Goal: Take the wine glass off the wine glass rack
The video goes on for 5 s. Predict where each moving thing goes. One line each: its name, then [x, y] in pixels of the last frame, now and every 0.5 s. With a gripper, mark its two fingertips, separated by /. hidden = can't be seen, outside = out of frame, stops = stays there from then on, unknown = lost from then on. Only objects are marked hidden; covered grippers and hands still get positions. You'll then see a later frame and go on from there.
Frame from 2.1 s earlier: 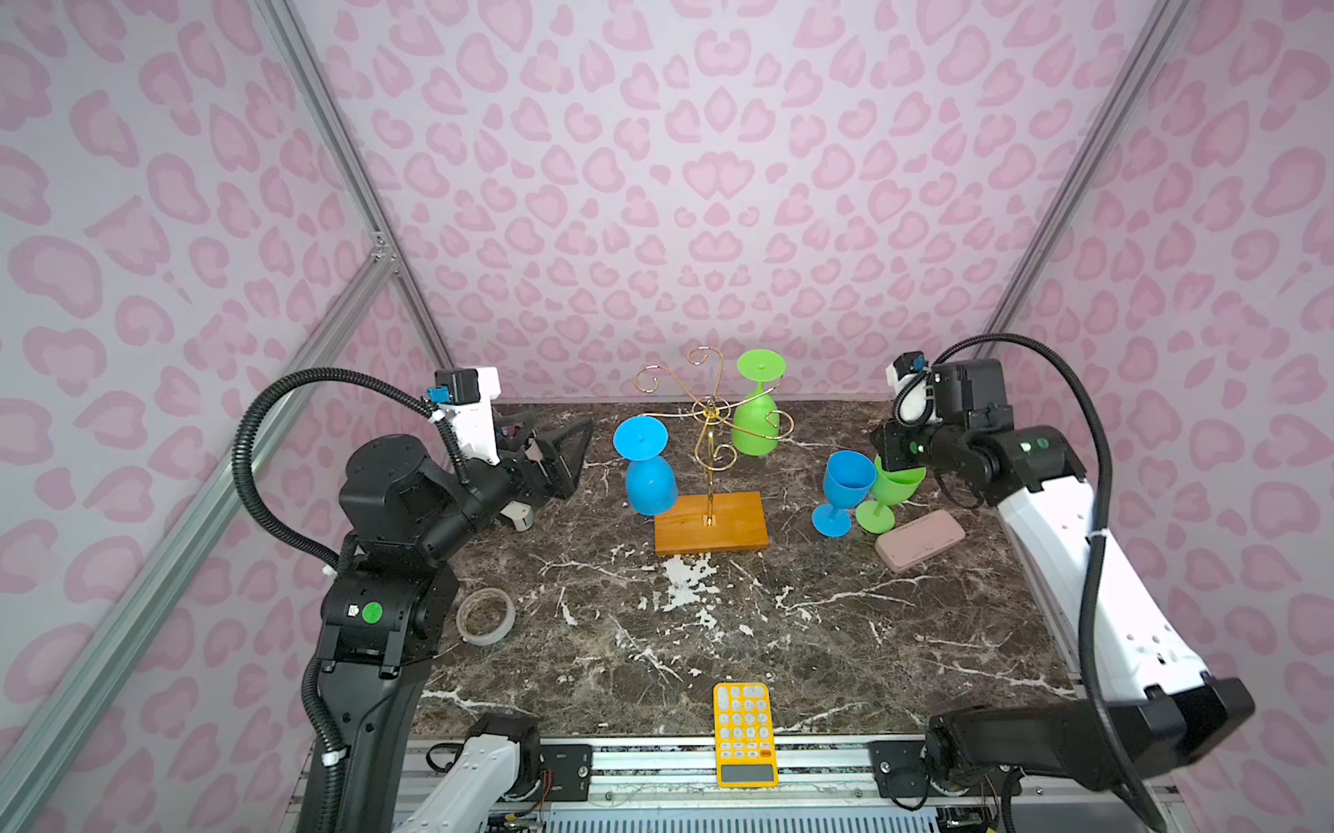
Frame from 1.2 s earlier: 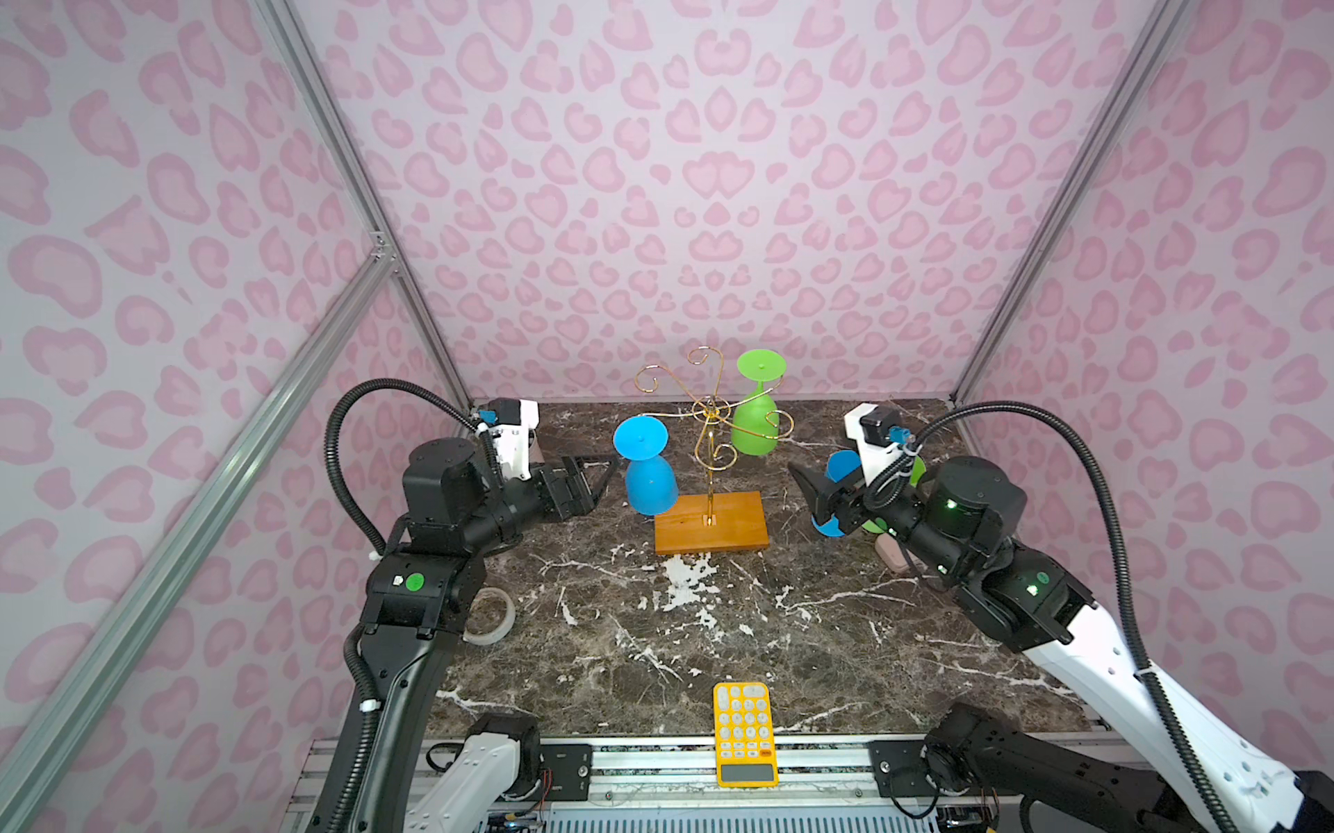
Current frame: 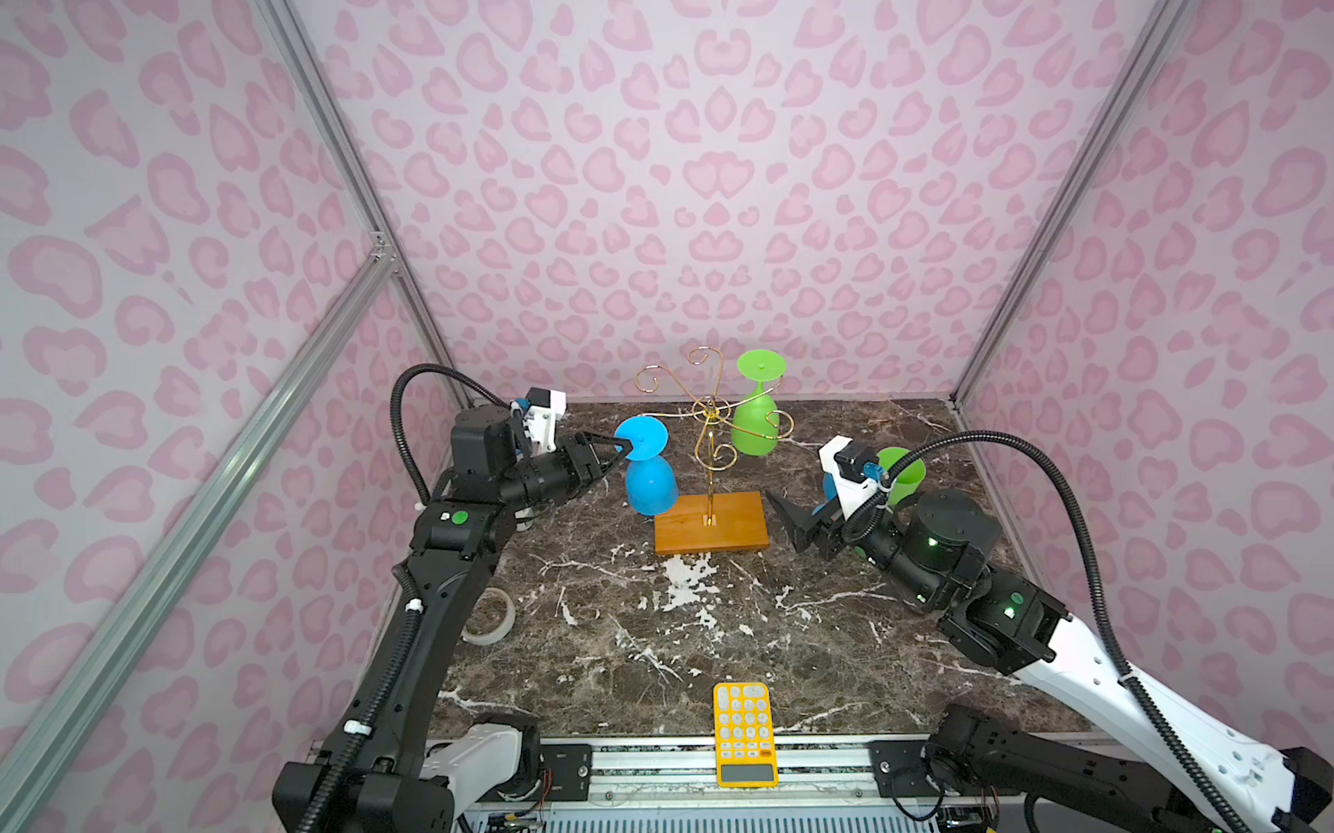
blue wine glass: [646, 464] [646, 464] [638, 452] [636, 439] [635, 442] [637, 435] [641, 429] [647, 423] [656, 427] [662, 436] [669, 444]
robot's left gripper: [618, 457]/[631, 445] [630, 449]/[637, 441] [633, 442]/[635, 440] [629, 429]/[630, 427] [626, 429]/[627, 427] [627, 418]/[628, 415] [631, 409]/[632, 407] [633, 407]/[634, 405] [646, 410]/[647, 407] [649, 420]/[649, 418] [655, 428]/[655, 426]

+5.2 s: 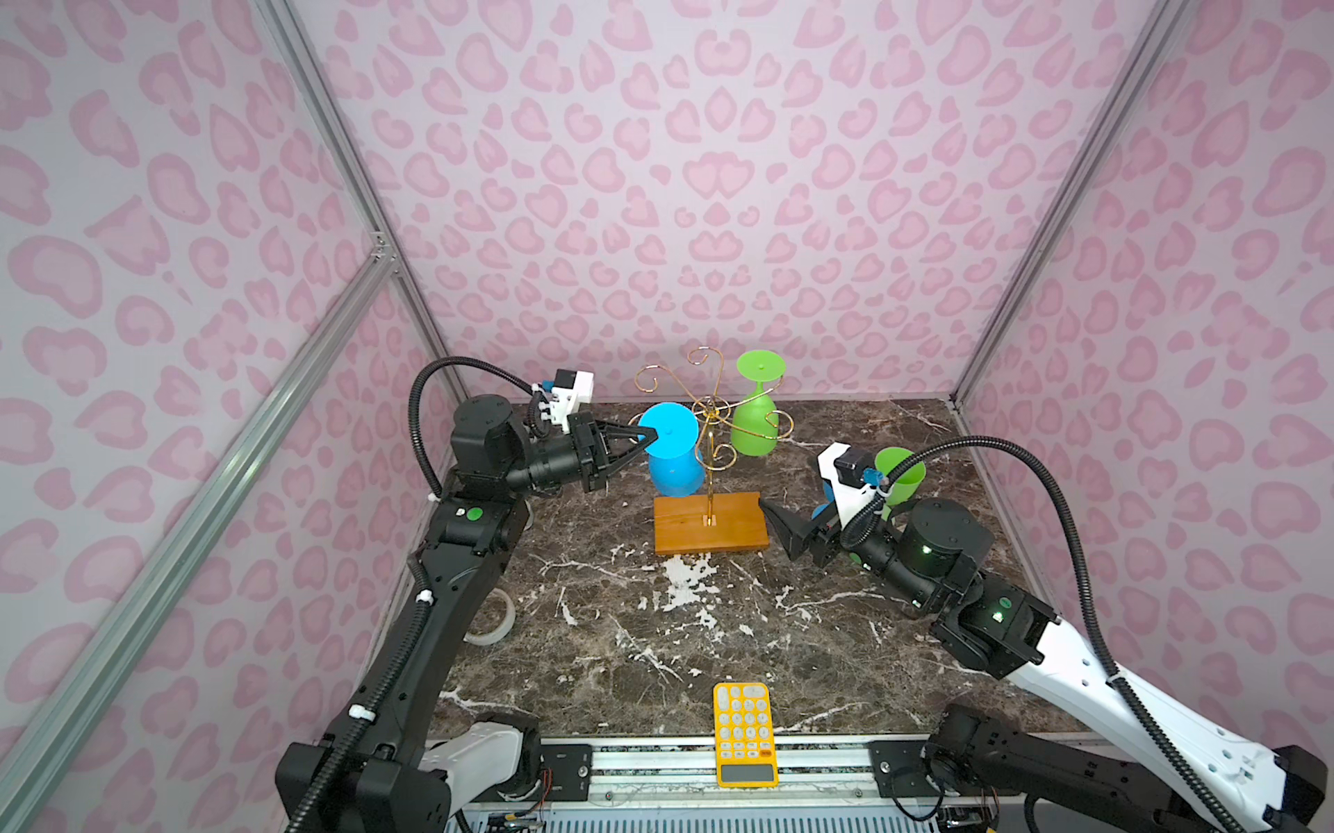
blue wine glass: [671, 448] [667, 460] [663, 439] [680, 413] [694, 401] [702, 394] [709, 390] [716, 387] [723, 383] [729, 387] [748, 395]
robot's left gripper: [654, 436]/[655, 434] [646, 453]/[646, 451] [632, 442]/[631, 441] [633, 414]/[631, 414] [652, 404]/[650, 403] [657, 394]/[655, 394] [661, 391]/[659, 390] [666, 379]/[664, 377] [668, 372]/[666, 371] [668, 359]/[666, 357] [673, 373]/[658, 357]
robot's right gripper: [760, 500]/[805, 462] [760, 496]/[800, 456] [747, 490]/[776, 452] [768, 470]/[788, 440] [808, 414]/[802, 395] [787, 436]/[765, 407] [777, 454]/[752, 417] [772, 463]/[747, 421] [768, 444]/[752, 417] [758, 436]/[753, 427] [755, 453]/[755, 451]

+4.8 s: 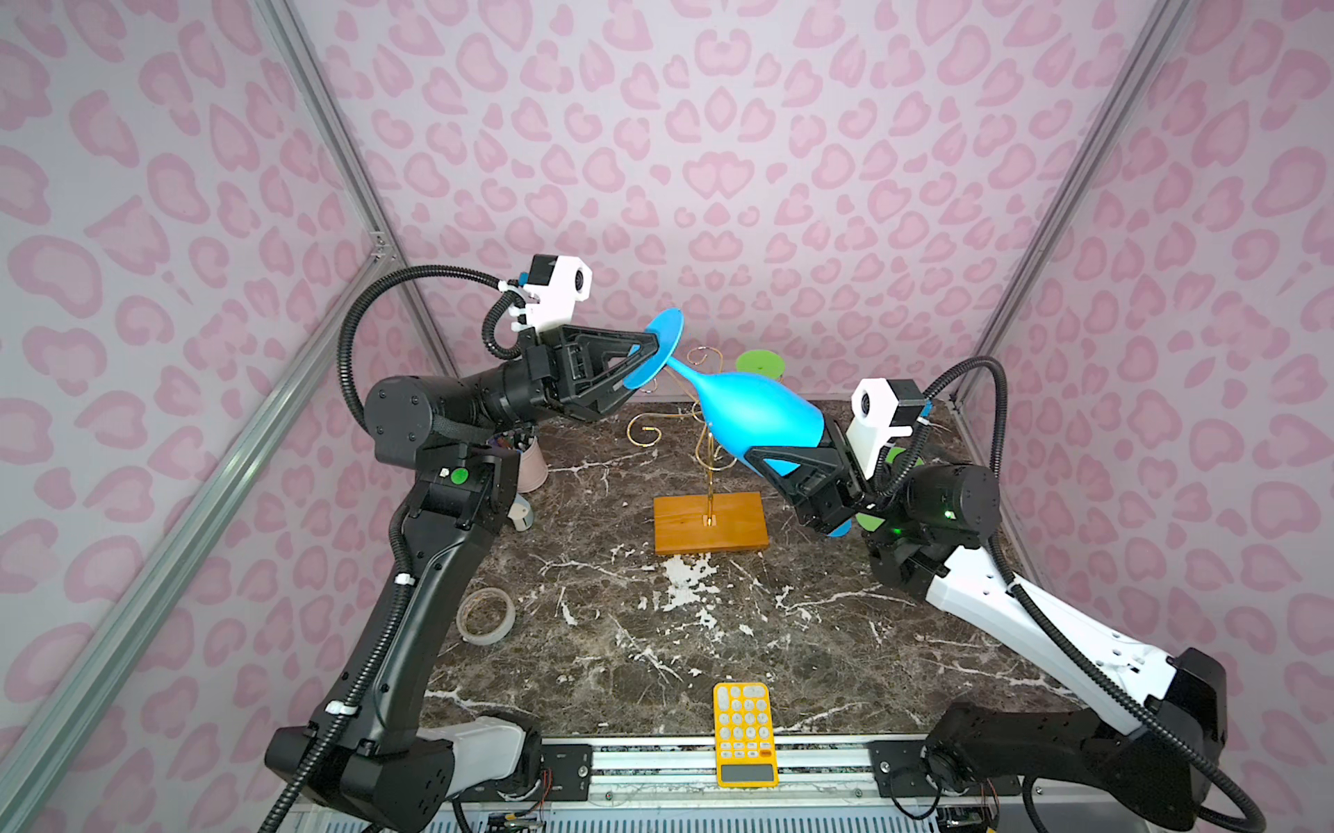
blue wine glass: [734, 394] [770, 397] [823, 387] [869, 413] [832, 514] [835, 546] [836, 564] stops
robot's left gripper: [669, 358]/[658, 348] [666, 389]/[650, 375] [649, 386]/[633, 371] [629, 380]/[616, 381] [603, 386]/[602, 396] [573, 398]/[593, 409] [536, 427]/[580, 432] [526, 446]/[575, 449] [526, 460]/[575, 460] stops
robot's right gripper: [748, 451]/[747, 448] [778, 446]/[778, 445] [819, 421]/[819, 420] [853, 441]/[853, 441] [822, 541]/[823, 541] [824, 577]/[825, 577] [816, 568]/[817, 567] [807, 562]/[815, 558] [806, 544]/[823, 536] [832, 497]/[858, 490] [828, 438]/[853, 436]

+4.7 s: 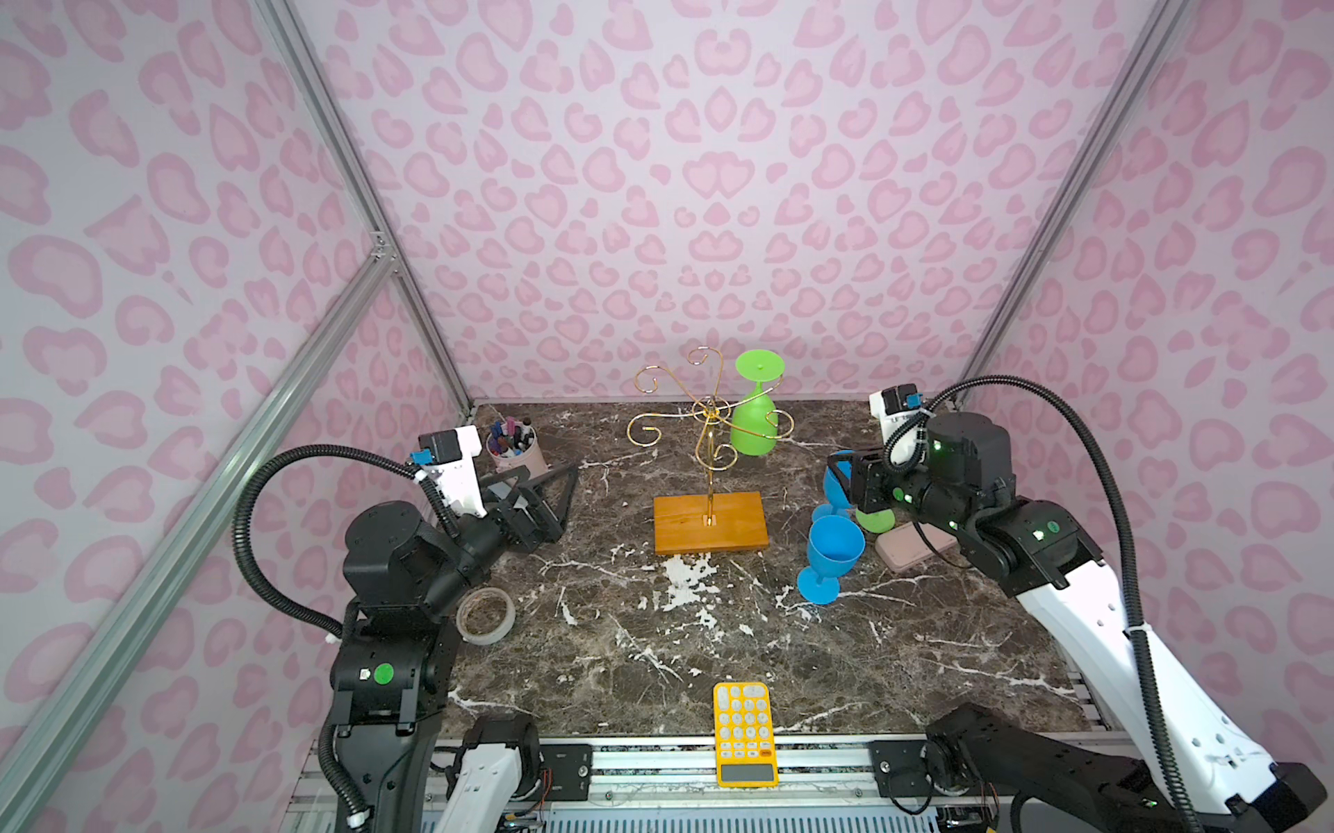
robot's left gripper: [528, 468]/[576, 467] [526, 468]/[573, 468] [523, 461]/[572, 461] [523, 461]/[572, 460] [544, 464]/[585, 458] [558, 471]/[592, 457] [548, 465]/[585, 453] [528, 458]/[573, 457] [520, 457]/[567, 458] [515, 467]/[562, 467] [514, 468]/[560, 466]
robot's right gripper: [830, 459]/[857, 454] [816, 427]/[837, 426] [778, 414]/[797, 409] [760, 408]/[778, 403] [759, 407]/[778, 401] [785, 426]/[807, 418] [780, 429]/[802, 420] [763, 418]/[784, 410] [752, 406]/[772, 399] stops

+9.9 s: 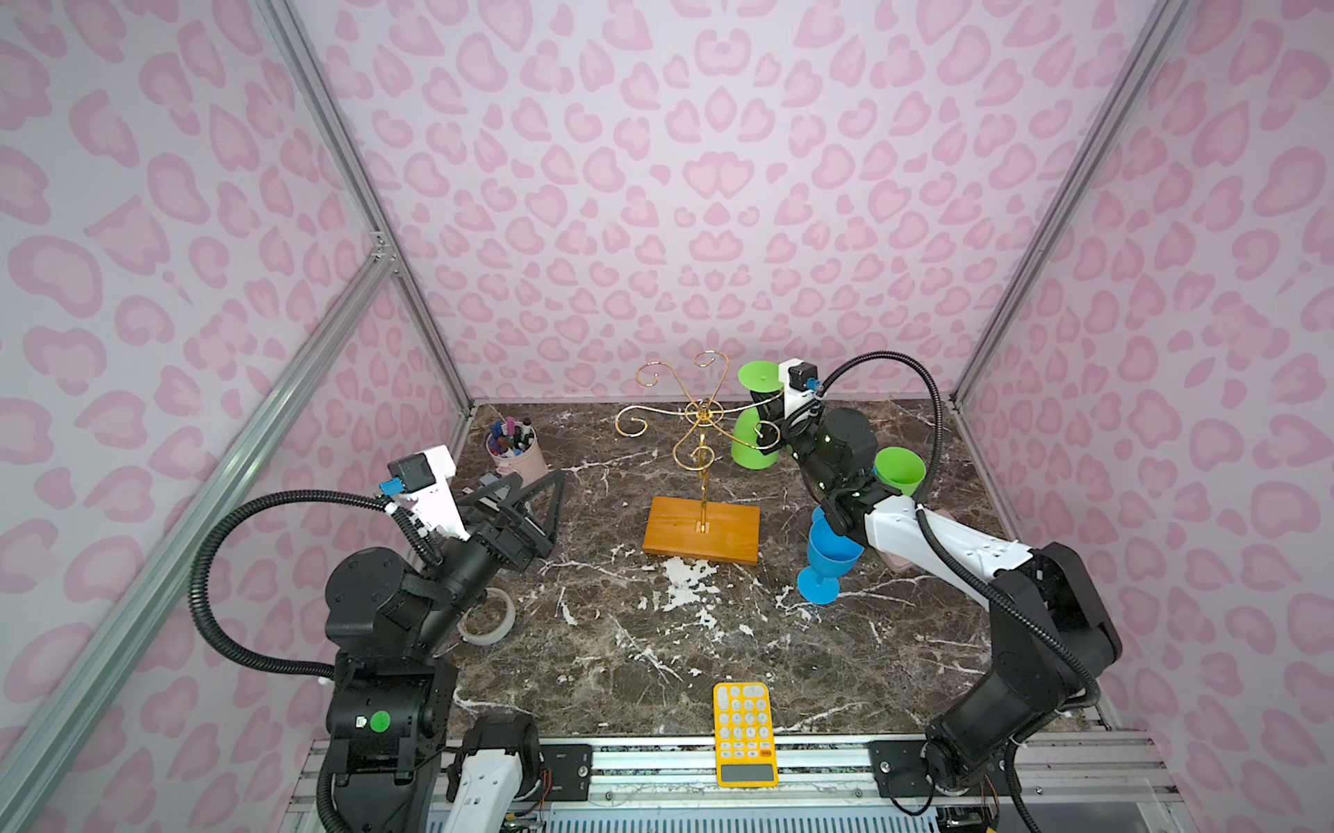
robot's left gripper: [519, 475]/[561, 472] [527, 461]/[566, 458] [544, 452]/[577, 444] [560, 449]/[590, 440] [581, 451]/[610, 441] [583, 449]/[613, 439] stops

